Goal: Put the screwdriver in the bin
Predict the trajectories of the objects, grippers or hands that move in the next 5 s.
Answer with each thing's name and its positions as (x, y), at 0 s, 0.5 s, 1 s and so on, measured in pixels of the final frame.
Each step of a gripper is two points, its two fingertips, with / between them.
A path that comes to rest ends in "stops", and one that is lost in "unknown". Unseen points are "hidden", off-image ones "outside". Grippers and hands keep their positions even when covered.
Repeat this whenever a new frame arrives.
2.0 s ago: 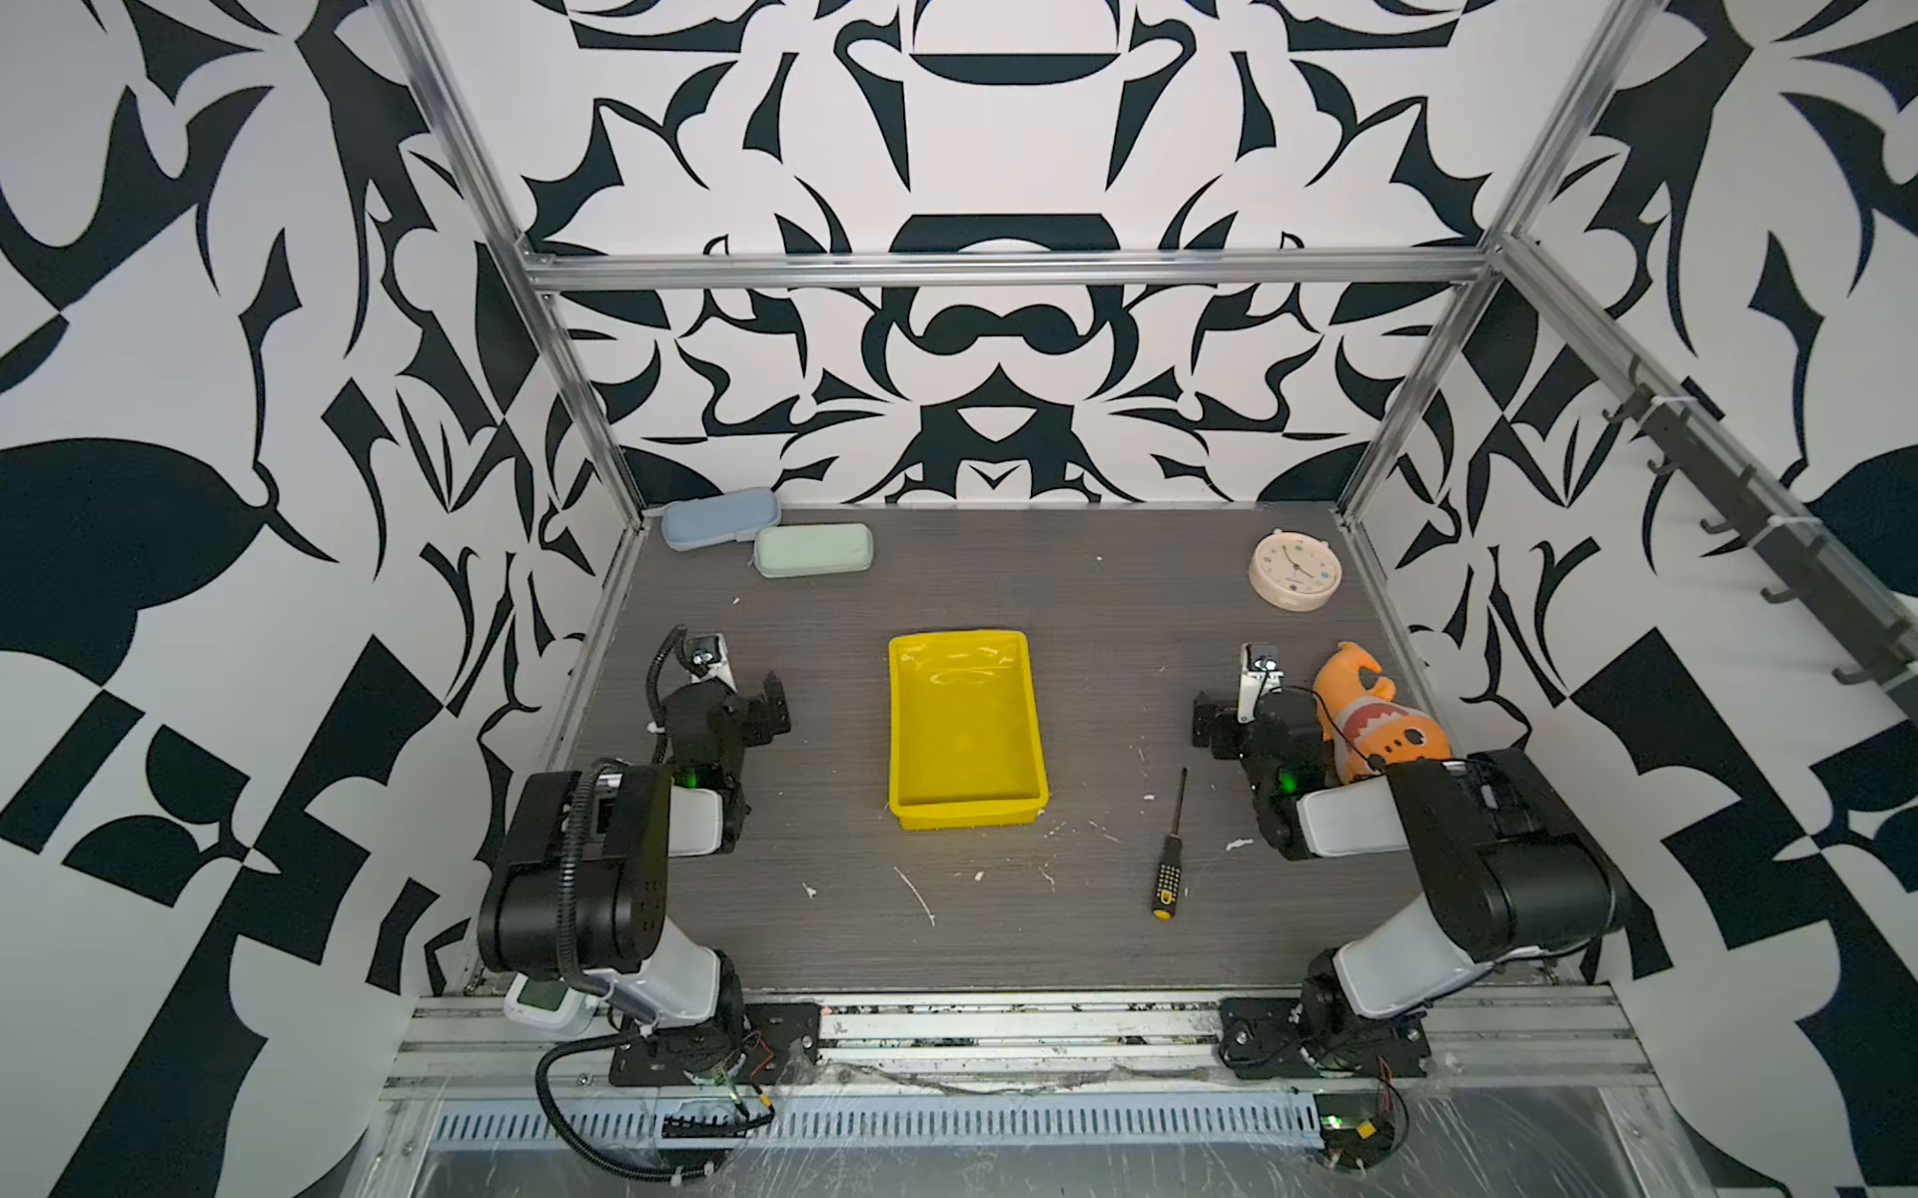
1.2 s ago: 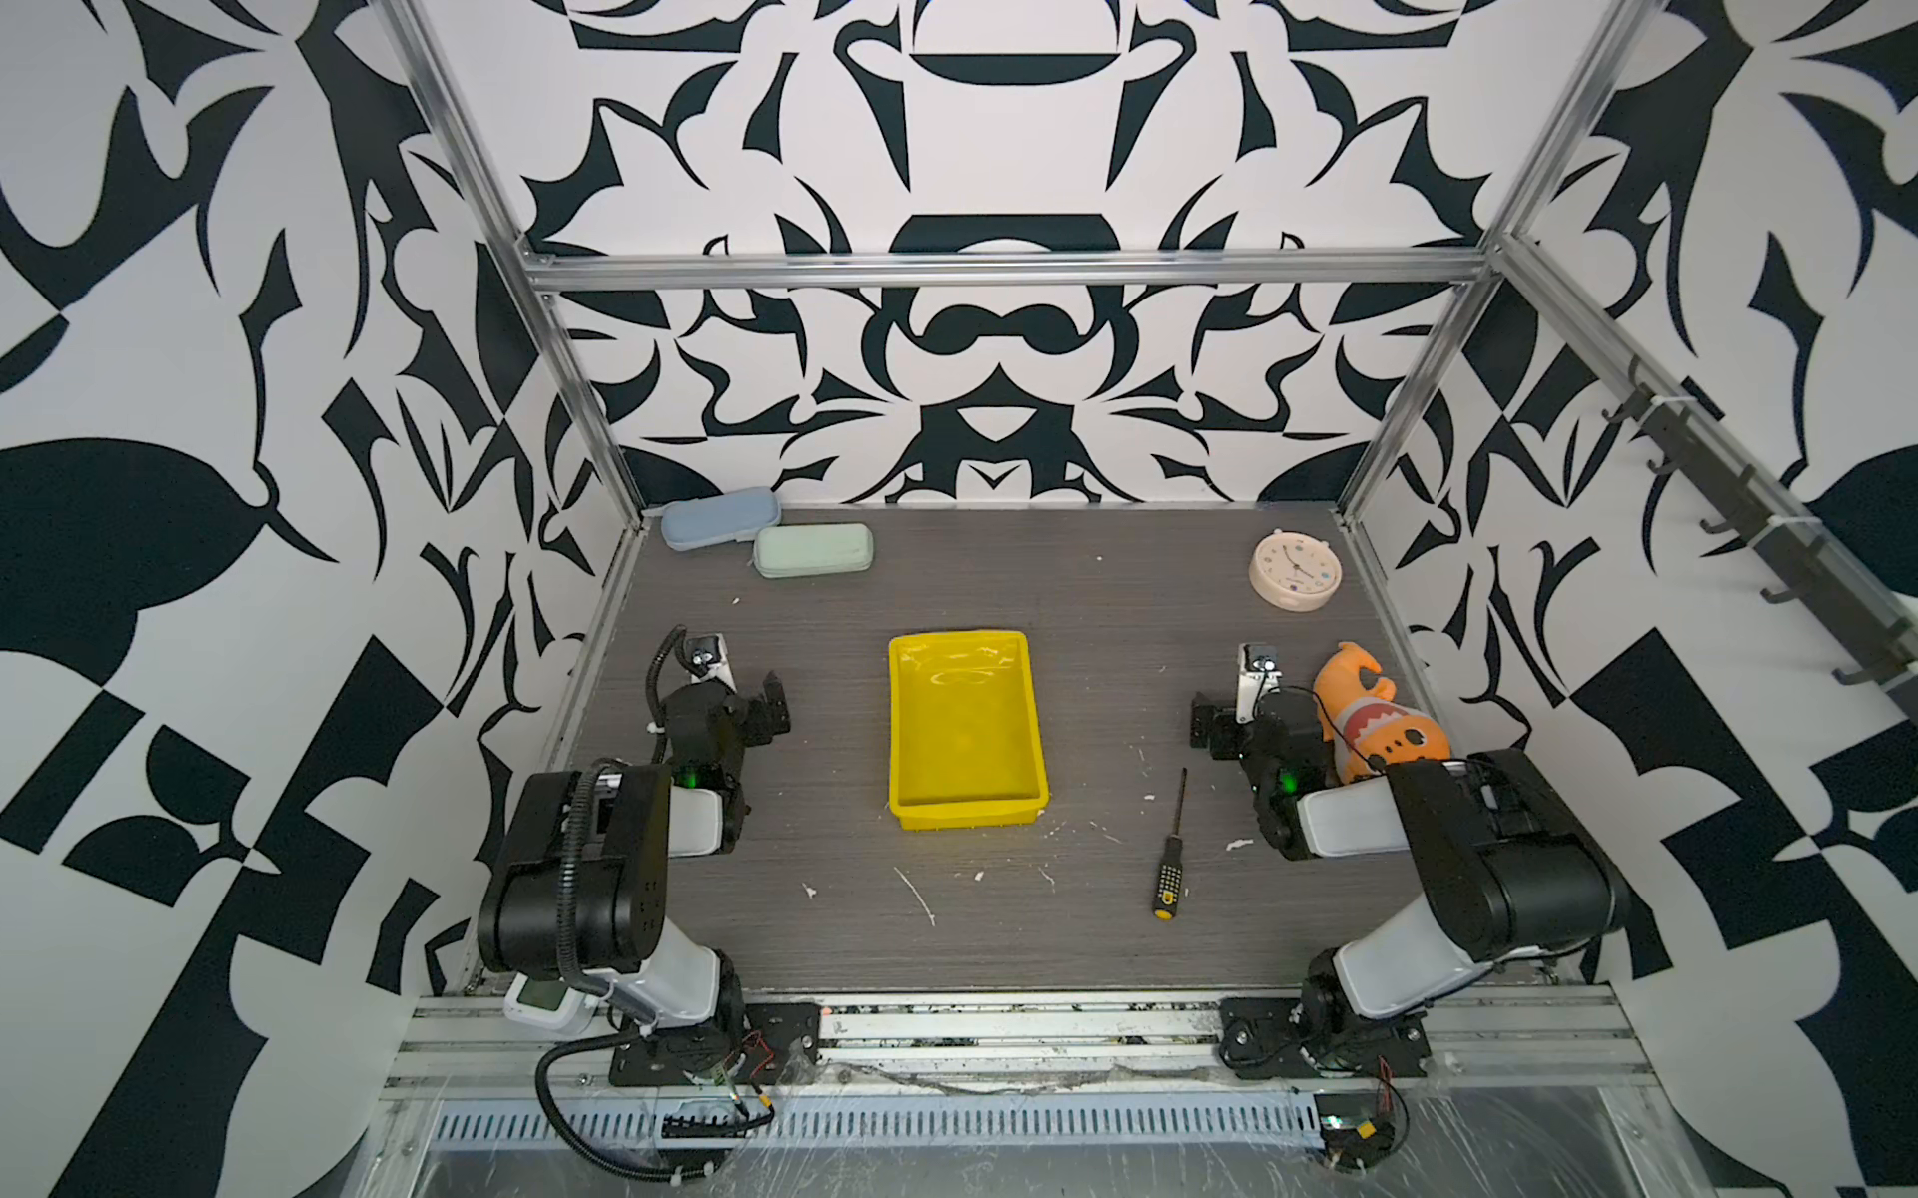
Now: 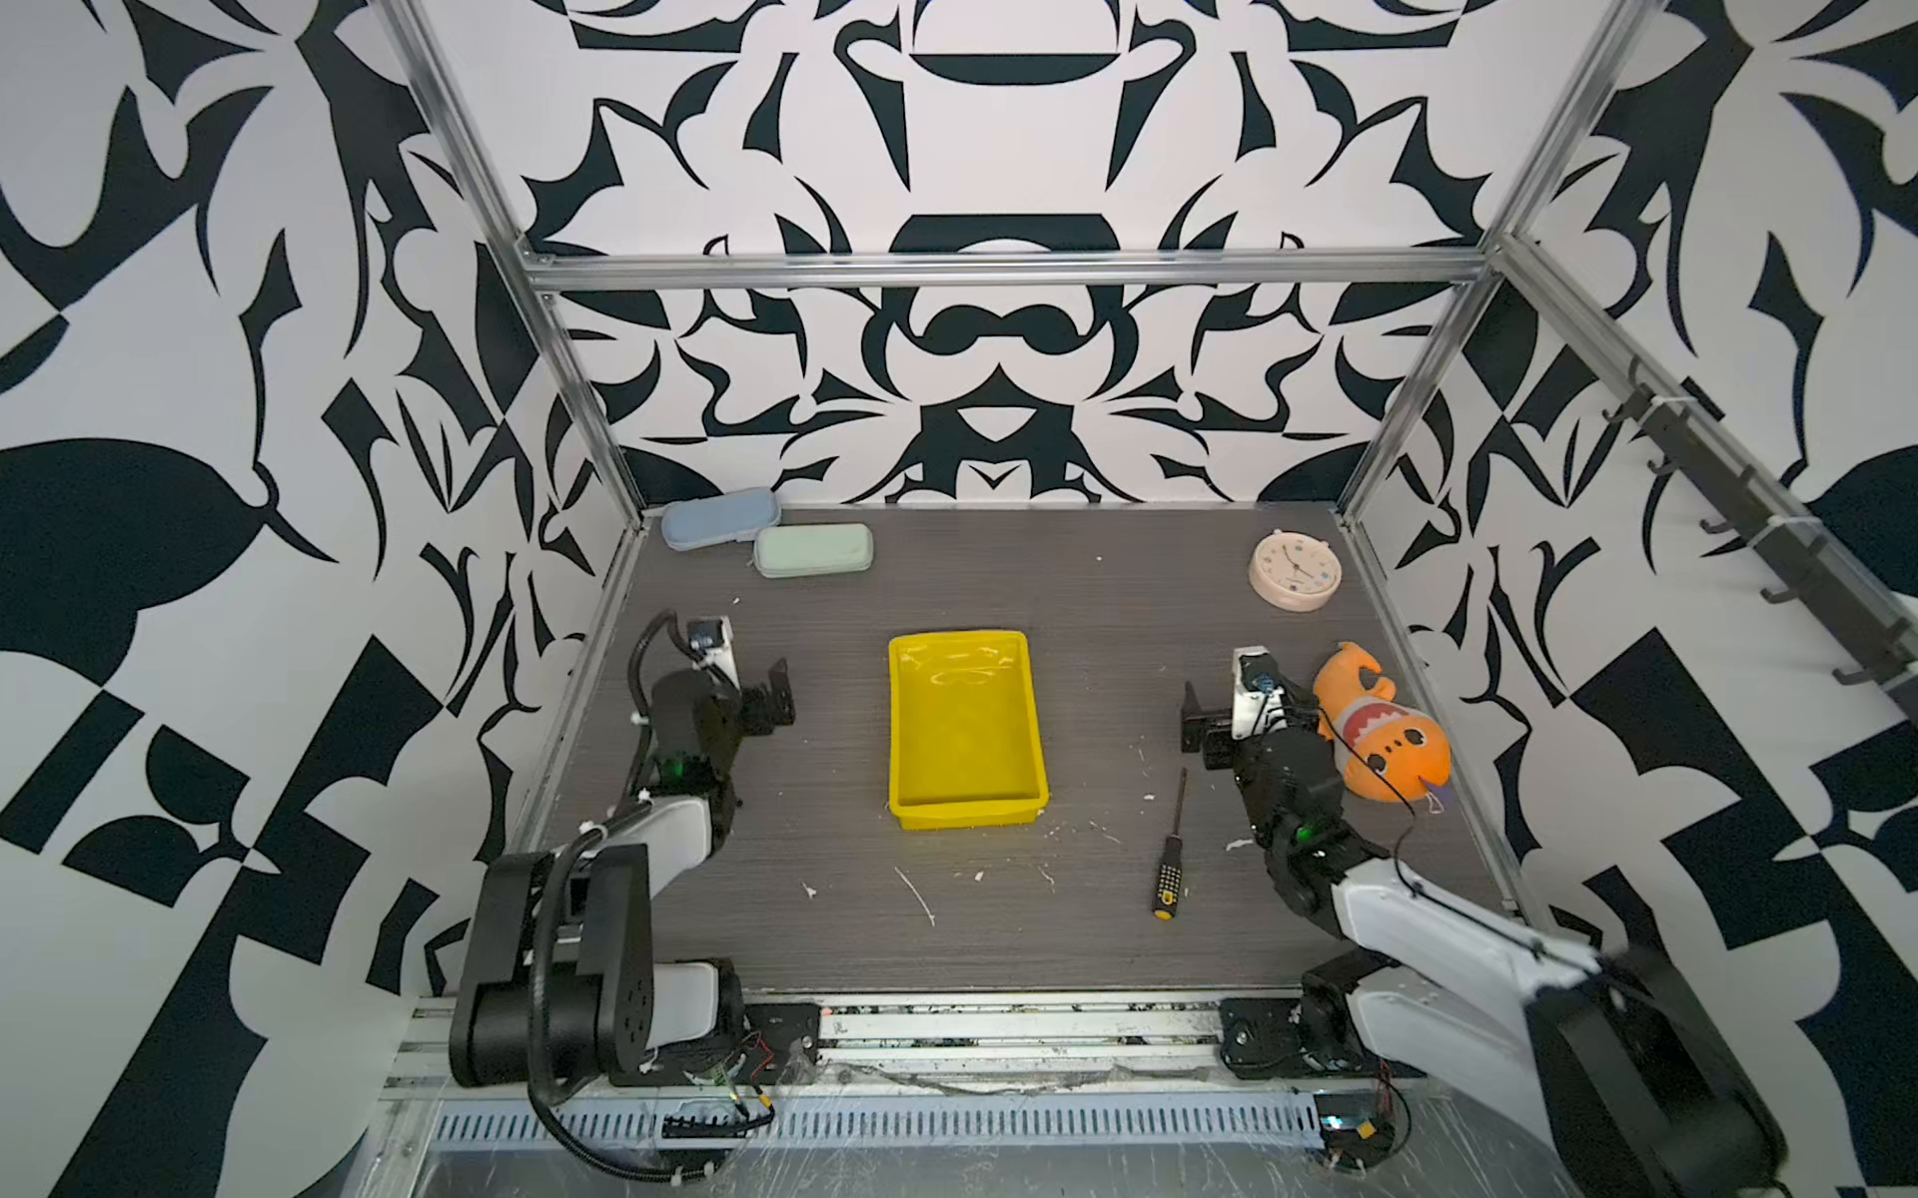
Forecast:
left gripper: (779, 662)/(791, 704) (791, 635)/(800, 689) (776, 692)/(794, 734) (770, 749)/(797, 788) stops
right gripper: (1187, 686)/(1184, 740) (1286, 662)/(1265, 722) (1265, 710)/(1253, 758) (1211, 734)/(1190, 779) (1172, 800)/(1160, 833) (1151, 859)/(1175, 882) (1151, 869)/(1177, 888) (1149, 867)/(1170, 882) (1070, 808)/(1090, 819) (974, 737)/(992, 743) (963, 726)/(982, 731)

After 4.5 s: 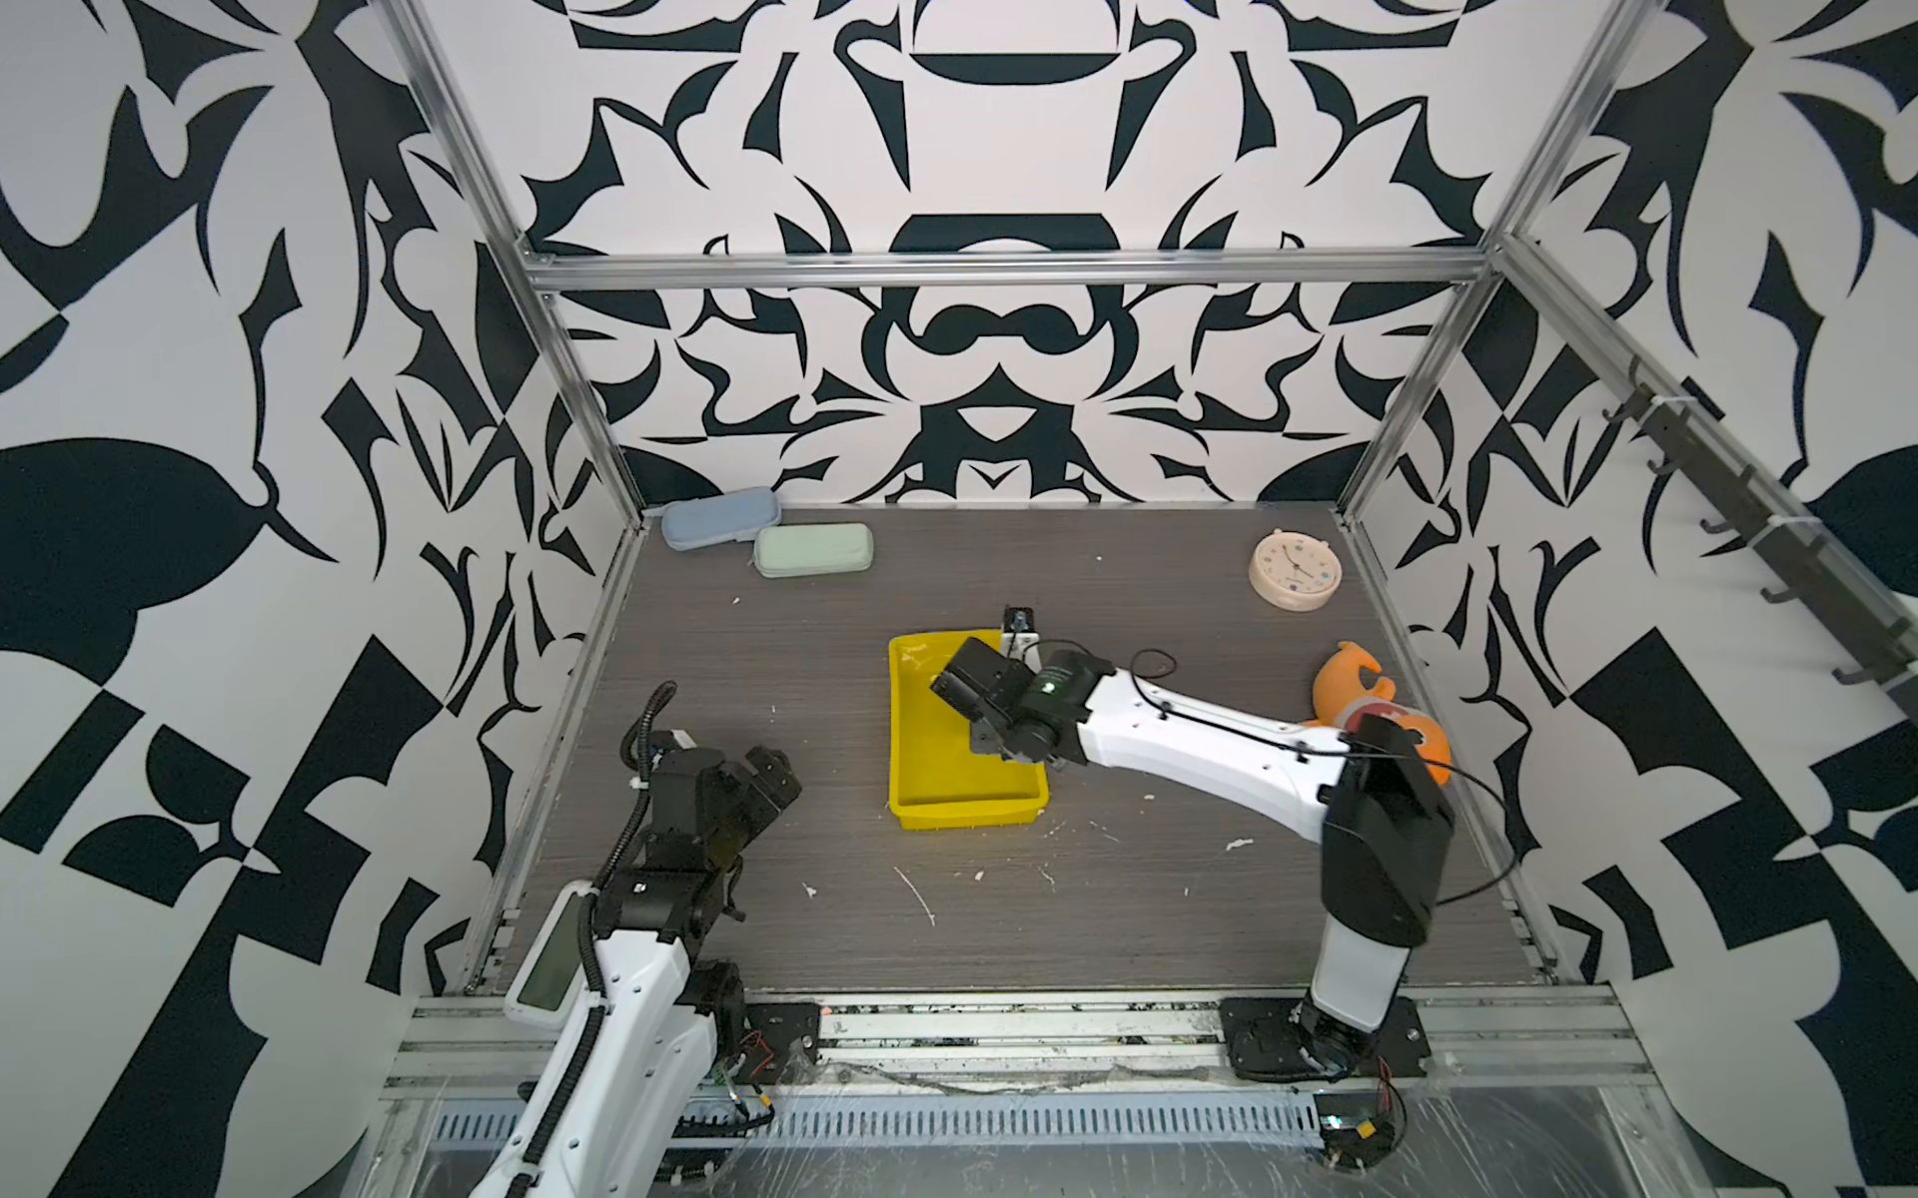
right gripper: (974, 737)/(992, 743) (963, 726)/(982, 731) (953, 715)/(973, 719) (944, 708)/(965, 711) (944, 714)/(965, 717) (947, 721)/(969, 724) (951, 729)/(977, 732) (955, 738)/(985, 741) (1025, 697)/(1051, 712) (1187, 719)/(1189, 761) (1223, 716)/(1217, 761)

